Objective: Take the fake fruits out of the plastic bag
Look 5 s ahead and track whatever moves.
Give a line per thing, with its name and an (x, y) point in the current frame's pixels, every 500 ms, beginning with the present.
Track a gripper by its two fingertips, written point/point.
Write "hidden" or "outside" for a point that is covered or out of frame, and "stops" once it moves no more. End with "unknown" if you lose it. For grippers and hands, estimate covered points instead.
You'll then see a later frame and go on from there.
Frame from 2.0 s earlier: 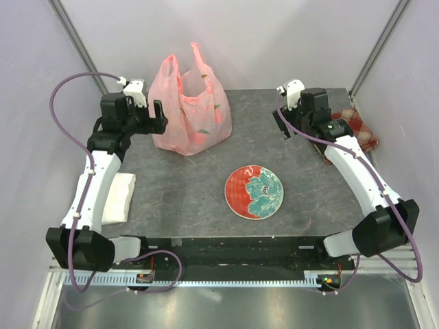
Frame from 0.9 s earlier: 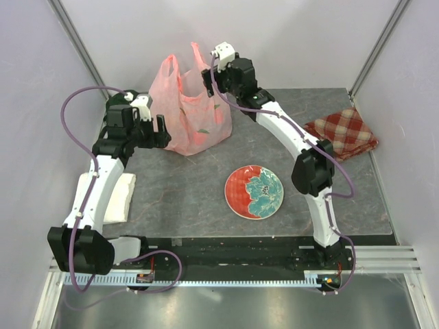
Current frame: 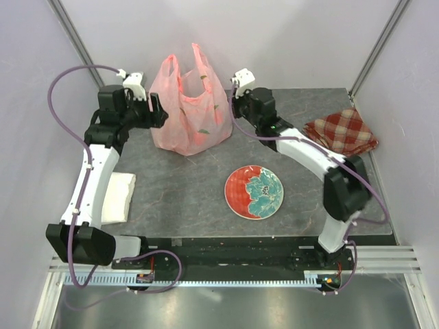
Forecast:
pink plastic bag: (191, 112) (191, 112) (191, 112) (192, 115) (192, 127) (189, 143) (190, 144) (193, 148) stops
robot's left gripper: (152, 114)/(168, 115) (165, 89)/(179, 88) (177, 72)/(191, 74) (172, 75)/(172, 75) (169, 99)/(169, 99) (171, 144)/(171, 144) (166, 156)/(166, 156) (170, 164)/(170, 164) stops
robot's right gripper: (229, 99)/(229, 99) (232, 131)/(248, 121) (235, 141)/(253, 129) (235, 141)/(252, 128) (224, 112)/(225, 111) (191, 138)/(191, 138) (194, 147)/(194, 147) (201, 137)/(205, 133) (179, 147)/(191, 135) (182, 127)/(195, 118) (188, 131)/(190, 130)

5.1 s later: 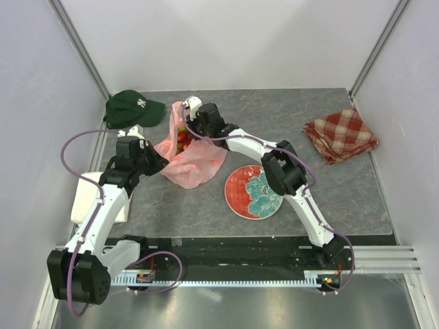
pink plastic bag: (191, 151) (191, 143) (188, 143) (185, 145) (184, 143) (185, 141) (185, 141) (184, 142) (184, 146) (187, 152) (190, 157)
bunch of red lychees: (187, 143) (185, 131) (191, 127) (214, 133) (247, 173) (253, 193) (250, 198) (249, 195) stops
robot's left gripper: (168, 161)/(168, 161) (165, 151)/(165, 151) (157, 141)/(157, 141) (153, 140)/(153, 140) (148, 139)/(148, 139) (146, 139)/(146, 139) (146, 140)/(146, 140) (147, 142)/(147, 142) (153, 144)/(153, 144) (162, 158)/(162, 158) (164, 174)/(164, 174)
robot's right gripper: (189, 130)/(189, 130) (183, 110)/(183, 110) (184, 115)/(184, 115) (213, 108)/(213, 108) (241, 167)/(241, 167) (238, 180)/(238, 180) (235, 187)/(236, 185) (228, 190)/(233, 181) (215, 166)/(225, 146) (185, 157)/(188, 150) (203, 155)/(215, 143)

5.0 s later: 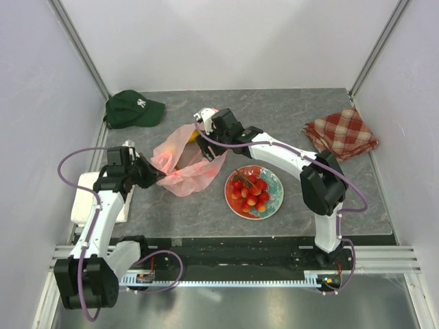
bunch of dark purple grapes: hidden hidden hidden hidden hidden (198, 142) (208, 146) (238, 157) (268, 190) (277, 199) (277, 197)
orange and green mango: (197, 136) hidden hidden (197, 134) (195, 139) stops
robot's left gripper: (164, 174)/(164, 174) (165, 174)/(165, 174) (166, 169)/(166, 169) (166, 169)/(166, 169) (166, 163)/(166, 163) (163, 157)/(163, 157) (162, 157)/(162, 157) (159, 154)/(159, 154) (156, 153)/(156, 153) (151, 152)/(151, 152) (150, 152)/(150, 152)
robot's right gripper: (203, 155)/(216, 143) (196, 150)/(209, 136) (204, 146)/(214, 134) (206, 132)/(206, 132) (196, 117)/(196, 117) (197, 134)/(197, 134) (195, 122)/(195, 122) (234, 143)/(234, 143) (266, 176)/(266, 176) (273, 192)/(273, 192) (278, 186)/(278, 186)

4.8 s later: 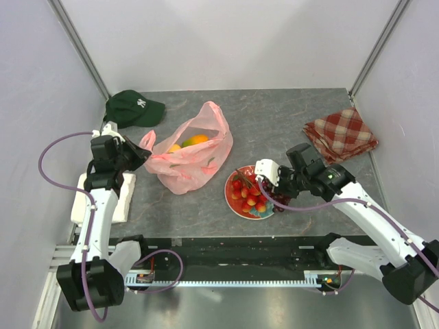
bunch of red lychees: (250, 193) (246, 192) (243, 189) (240, 185) (239, 184) stops
bunch of dark purple grapes: (278, 197) (277, 196) (272, 198) (267, 202) (266, 204) (265, 202) (262, 203) (261, 204) (260, 202) stops
robot's right gripper: (275, 189)/(275, 189) (271, 184)/(271, 184) (262, 188)/(262, 188) (257, 190)/(257, 190) (255, 196)/(262, 191) (260, 184)/(267, 175) (279, 205)/(279, 204) (270, 218)/(270, 217) (262, 220)/(262, 219) (242, 178)/(241, 164) (199, 144)/(201, 138)

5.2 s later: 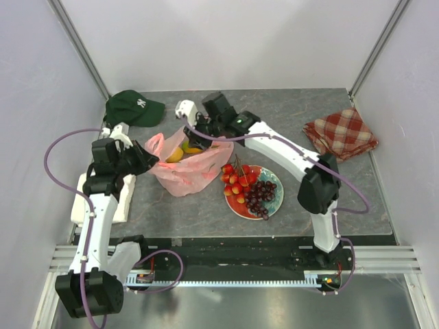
pink plastic bag: (190, 160) (190, 169) (189, 168) (189, 165) (189, 163) (189, 163) (189, 162) (190, 162) (190, 163) (191, 159) (191, 158)
orange and green mango: (195, 146) (196, 150) hidden hidden hidden (192, 147) hidden hidden (199, 137) (237, 125) (263, 156)
yellow lemon: (175, 155) (178, 166) (176, 165) (175, 162) (174, 160) (173, 163) (172, 164) (173, 162) (176, 159) (177, 156) (176, 155)
robot's left gripper: (156, 159)/(158, 158) (161, 175)/(164, 173) (163, 178)/(163, 178) (164, 177)/(164, 177) (165, 177)/(165, 177) (163, 168)/(163, 168) (160, 168)/(160, 168) (157, 164)/(157, 164) (156, 158)/(156, 158) (155, 156)/(155, 156) (152, 154)/(152, 154)
robot's right gripper: (190, 146)/(192, 140) (199, 183)/(201, 173) (193, 164)/(196, 148) (197, 159)/(199, 143) (195, 152)/(194, 135) (193, 154)/(184, 137) (189, 148)/(182, 139) (187, 143)/(184, 130) (185, 148)/(187, 136) (235, 122)/(242, 109) (256, 154)/(263, 146)

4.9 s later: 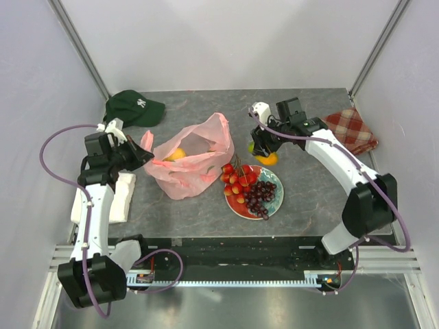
pink plastic bag: (191, 158) (191, 157) (191, 158) (191, 158) (191, 158) (191, 158) (190, 158) (190, 162) (187, 166) (185, 166) (183, 164)
orange and green mango: (263, 154) (263, 163) (260, 165) (258, 171) (258, 173) (258, 171) (258, 171) (258, 171) (258, 171) (258, 171) hidden
robot's left gripper: (153, 155)/(153, 155) (151, 154)/(151, 154) (151, 155)/(151, 155) (150, 155)/(150, 155) (150, 155)/(150, 155) (150, 154)/(150, 154) (147, 143)/(147, 143) (154, 151)/(161, 150) (152, 166)/(155, 166) (150, 179)/(150, 179) (152, 188)/(152, 188)
robot's right gripper: (254, 152)/(261, 143) (254, 160)/(261, 153) (251, 161)/(259, 156) (250, 168)/(258, 164) (248, 170)/(259, 164) (250, 160)/(264, 153) (234, 123)/(243, 109) (194, 150)/(196, 145) (186, 183)/(188, 169) (174, 172)/(184, 155) (168, 171)/(180, 155)

